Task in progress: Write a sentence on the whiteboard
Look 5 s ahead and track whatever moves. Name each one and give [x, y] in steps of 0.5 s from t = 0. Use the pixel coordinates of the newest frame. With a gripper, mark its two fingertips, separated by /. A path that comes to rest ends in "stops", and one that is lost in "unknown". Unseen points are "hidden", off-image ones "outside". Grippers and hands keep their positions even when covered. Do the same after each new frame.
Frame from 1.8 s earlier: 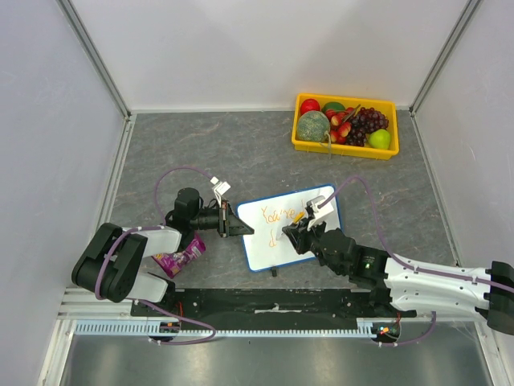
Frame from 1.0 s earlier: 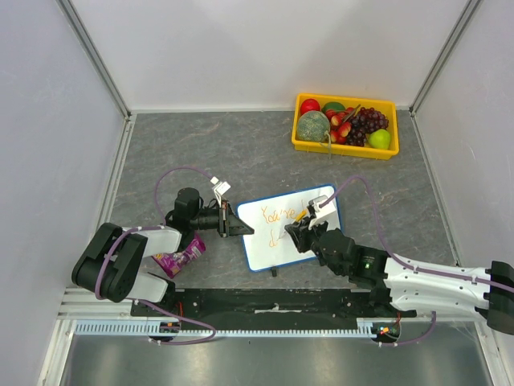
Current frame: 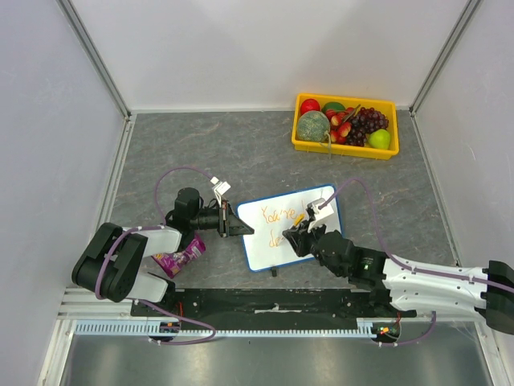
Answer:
white and orange marker: [291, 230] [295, 228] [297, 223] [297, 223] [295, 225] [296, 226] [298, 224] [297, 223] [296, 224] [299, 226] [302, 222]
robot's right gripper: [286, 230]/[287, 230] [290, 228]/[292, 228] [292, 223]/[294, 223] [292, 224]/[294, 223] [291, 226]/[292, 226] [290, 226]/[292, 226] [295, 224]/[296, 223] [293, 221]/[295, 221] [290, 224]/[292, 224] [294, 227]/[296, 226] [298, 222]/[300, 221]

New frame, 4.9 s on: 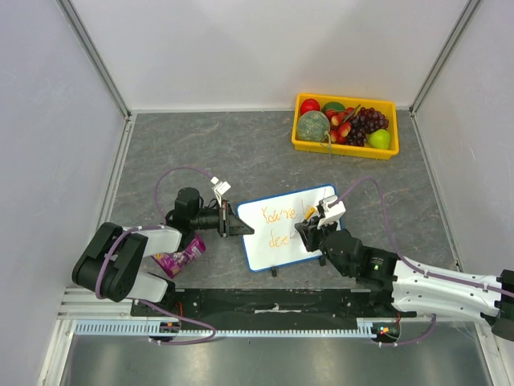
white and orange marker: [302, 223] [302, 220] [303, 223] [304, 229] [305, 227] [304, 223] [302, 219] [305, 218] [306, 221] [306, 221] [310, 215]
robot's right gripper: [298, 223]/[299, 223] [298, 220]/[300, 219] [299, 222]/[300, 222] [299, 229]/[301, 228] [300, 232]/[302, 231] [299, 222]/[300, 222] [297, 220]/[299, 219] [301, 217]/[303, 217] [302, 221]/[303, 221] [300, 223]/[302, 222] [306, 215]/[307, 214]

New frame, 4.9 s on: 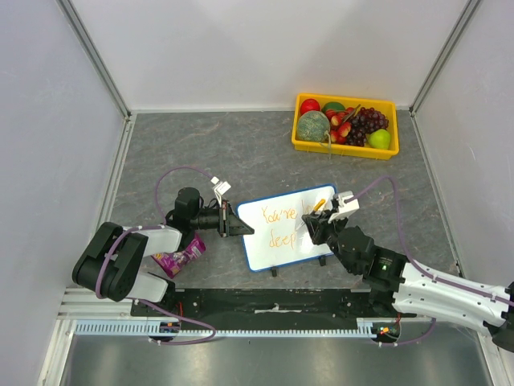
robot's right gripper: [305, 215]/[307, 214] [307, 210]/[309, 210] [305, 208]/[307, 208] [306, 214]/[307, 214] [306, 220]/[307, 220] [308, 218]/[309, 218] [309, 214]/[311, 213] [313, 219]/[314, 218] [315, 217]/[317, 216] [315, 213]/[316, 213] [314, 220]/[316, 220]

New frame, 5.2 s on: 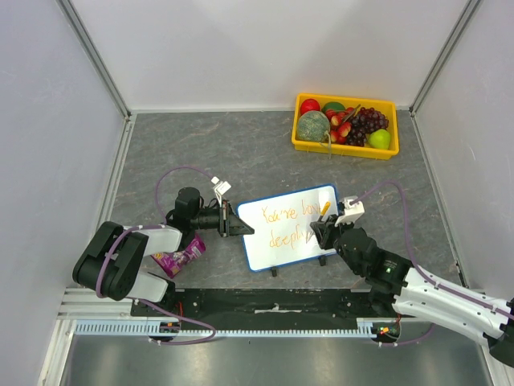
white and orange marker: [318, 222] [318, 222] [323, 216] [324, 218] [332, 213] [333, 217] [328, 228] [330, 252] [334, 268] [340, 279] [341, 281]
robot's left gripper: [253, 231]/[253, 231] [253, 231]/[253, 231] [253, 231]/[253, 231] [253, 231]/[253, 231] [253, 231]/[253, 231] [244, 227]/[253, 233] [216, 204]/[233, 208] [209, 193]/[228, 195] [211, 196]/[230, 198] [215, 196]/[233, 199] [216, 198]/[234, 201]
robot's right gripper: [313, 223]/[315, 223] [312, 222]/[313, 222] [318, 216]/[320, 215] [320, 219]/[322, 218] [326, 213]/[327, 213] [326, 218]/[327, 217] [323, 228]/[324, 228] [323, 255]/[325, 256] [322, 259]/[339, 263] [319, 245]/[343, 249] [298, 227]/[324, 222]

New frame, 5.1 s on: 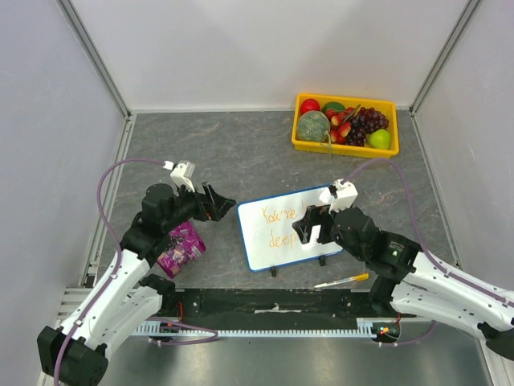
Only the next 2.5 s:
robot's left gripper: [215, 198]/[234, 201] [210, 199]/[230, 199] [210, 201]/[230, 199] [207, 202]/[228, 199] [204, 199]/[225, 197] [202, 196]/[223, 194]
robot's right gripper: [295, 223]/[321, 217] [286, 204]/[313, 197] [280, 199]/[307, 191] [311, 173]/[339, 173] [333, 169]/[359, 174] [348, 175]/[376, 181]

